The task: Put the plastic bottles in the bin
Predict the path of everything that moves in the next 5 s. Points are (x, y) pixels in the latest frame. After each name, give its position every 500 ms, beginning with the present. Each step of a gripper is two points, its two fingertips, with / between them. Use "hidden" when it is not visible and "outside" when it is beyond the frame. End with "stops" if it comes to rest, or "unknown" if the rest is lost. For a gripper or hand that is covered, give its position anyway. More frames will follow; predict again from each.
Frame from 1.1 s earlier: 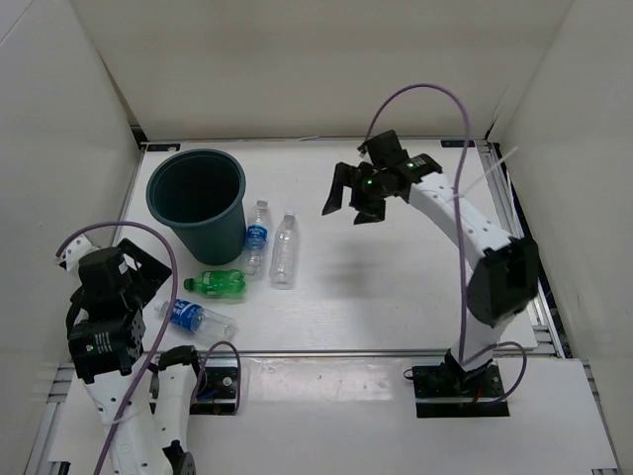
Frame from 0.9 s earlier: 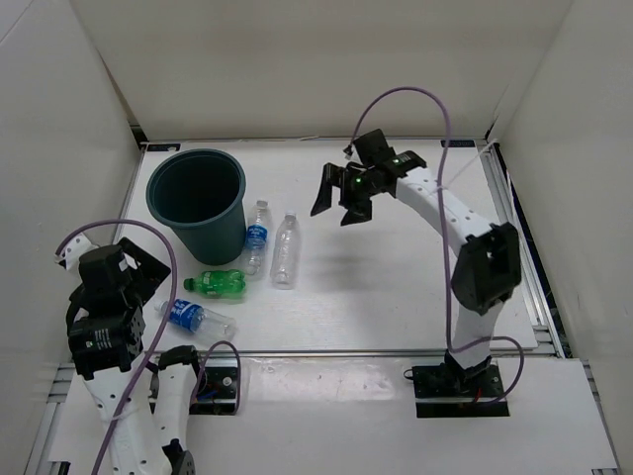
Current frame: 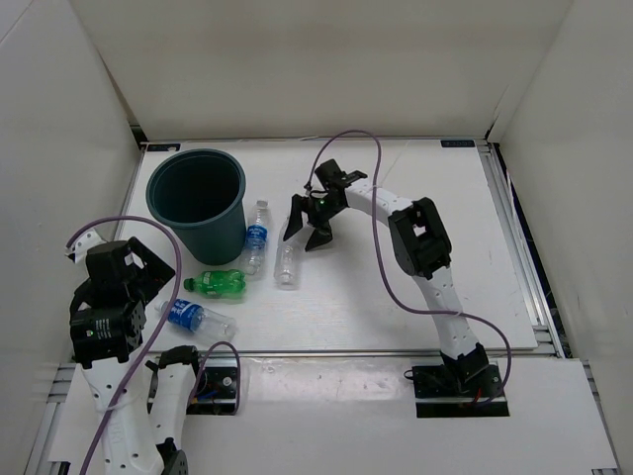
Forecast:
clear unlabeled bottle: (288, 251) (297, 250) (265, 149) (211, 172) (191, 201) (200, 203) stops
wide bottle with dark blue label: (197, 319) (197, 319) (197, 319) (197, 319) (198, 319) (188, 299) (160, 246) (170, 195) (199, 184) (209, 185) (209, 185)
robot's left gripper: (129, 297)/(160, 268) (131, 299)/(162, 270) (134, 305)/(164, 275) (145, 290)/(175, 262) (177, 319)/(194, 285) (202, 344)/(211, 313) (174, 274)/(179, 244) (157, 190)/(172, 164) (138, 177)/(165, 144) (145, 275)/(165, 239) (158, 288)/(179, 254)
robot's right gripper: (285, 240)/(305, 249) (294, 244)/(307, 251) (269, 141)/(279, 143) (203, 158)/(228, 154) (253, 121)/(285, 110) (275, 164)/(307, 152) (296, 165)/(328, 156) (308, 159)/(339, 153) (320, 179)/(345, 187) (280, 212)/(300, 228) (247, 231)/(266, 247)

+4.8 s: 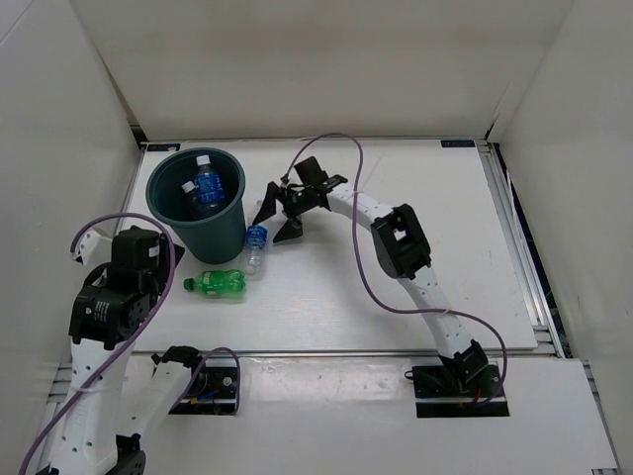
slim bottle with light blue label: (256, 238) (271, 245) (266, 135) (228, 144) (187, 180) stops
green bottle: (216, 284) (216, 284) (216, 284) (216, 284) (216, 284) (216, 284) (219, 292) (219, 306) (220, 316) (196, 257) (166, 196)
robot's left gripper: (153, 284)/(173, 249) (169, 299)/(190, 266) (191, 326)/(197, 290) (180, 308)/(199, 275) (189, 314)/(207, 281) (204, 307)/(209, 274) (213, 295)/(212, 276) (200, 318)/(201, 285) (215, 320)/(220, 295) (189, 277)/(193, 251) (151, 178)/(166, 155)
robot's right gripper: (254, 224)/(273, 240) (256, 241)/(264, 248) (271, 145)/(280, 152) (214, 157)/(226, 156) (213, 162)/(245, 151) (268, 157)/(304, 141) (282, 178)/(318, 163) (290, 184)/(326, 172) (292, 190)/(327, 178) (314, 203)/(348, 193) (313, 194)/(347, 185)

